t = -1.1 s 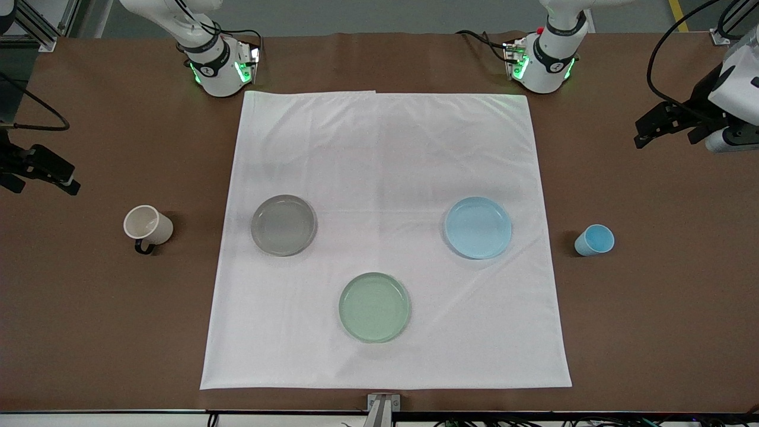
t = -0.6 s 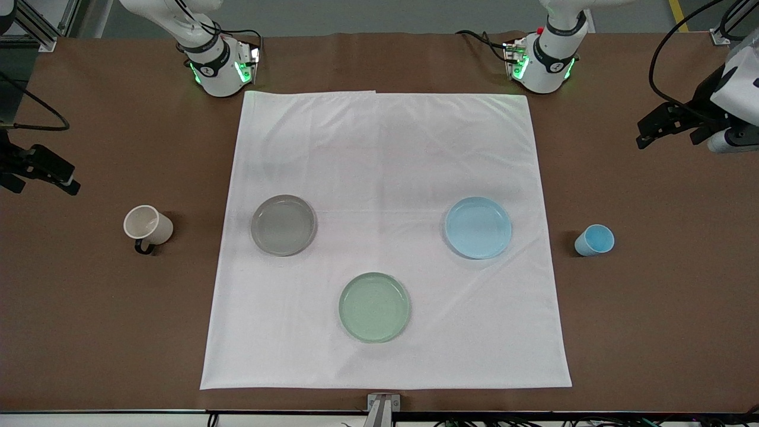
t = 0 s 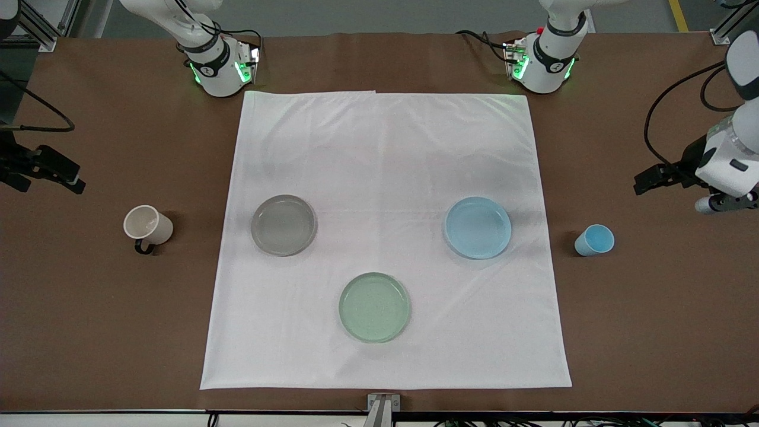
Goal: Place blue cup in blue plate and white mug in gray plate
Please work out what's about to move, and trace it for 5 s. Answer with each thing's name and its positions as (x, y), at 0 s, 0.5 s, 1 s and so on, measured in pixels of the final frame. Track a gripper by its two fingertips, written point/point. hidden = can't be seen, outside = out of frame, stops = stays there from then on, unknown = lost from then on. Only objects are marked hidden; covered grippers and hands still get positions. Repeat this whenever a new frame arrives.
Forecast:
blue cup: (594, 241) (594, 241) (590, 239) (584, 237) (568, 232) (512, 221) (491, 222) stops
white mug with black handle: (148, 228) (148, 228) (148, 228) (148, 228) (148, 228) (148, 228) (147, 228) (179, 224) (229, 218) (277, 213) (281, 216)
robot's left gripper: (638, 190)/(681, 184) (611, 227)/(644, 220) (599, 242)/(621, 237) (605, 242)/(606, 242) (577, 231)/(578, 231) (520, 219)/(521, 219) (500, 222)/(502, 222) (490, 224)/(502, 220) (537, 243)/(569, 230) (619, 215)/(662, 204) (653, 177)/(704, 169)
robot's right gripper: (29, 188)/(80, 189) (83, 224)/(122, 228) (109, 249)/(143, 249) (117, 253)/(147, 252) (129, 248)/(150, 248) (133, 247)/(147, 247) (137, 248)/(143, 248) (141, 249)/(148, 248) (208, 238)/(215, 238) (267, 232)/(274, 232) (273, 241)/(280, 241)

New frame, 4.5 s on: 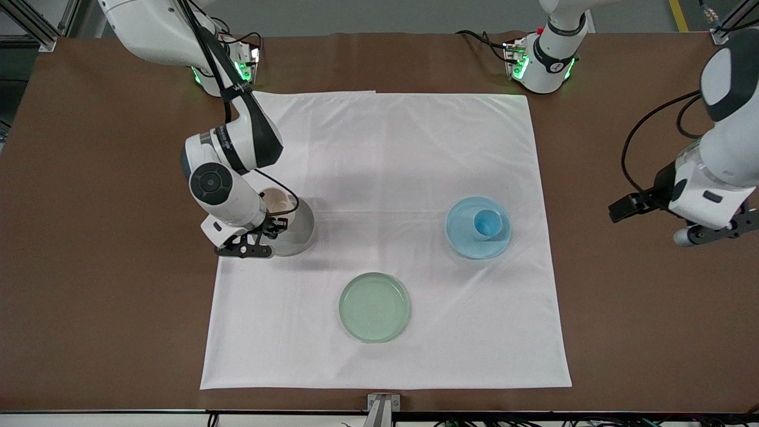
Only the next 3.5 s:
robot's left gripper: (613, 218)/(655, 206) (654, 180)/(705, 171) (639, 146)/(687, 140) (634, 133)/(682, 129) (630, 132)/(679, 131) (631, 136)/(680, 135) stops
robot's right gripper: (265, 231)/(272, 231) (273, 241)/(280, 241) (272, 240)/(284, 240) (237, 213)/(273, 215) (144, 150)/(186, 153) (86, 151)/(127, 150) (45, 155)/(92, 155) (11, 172)/(64, 173)

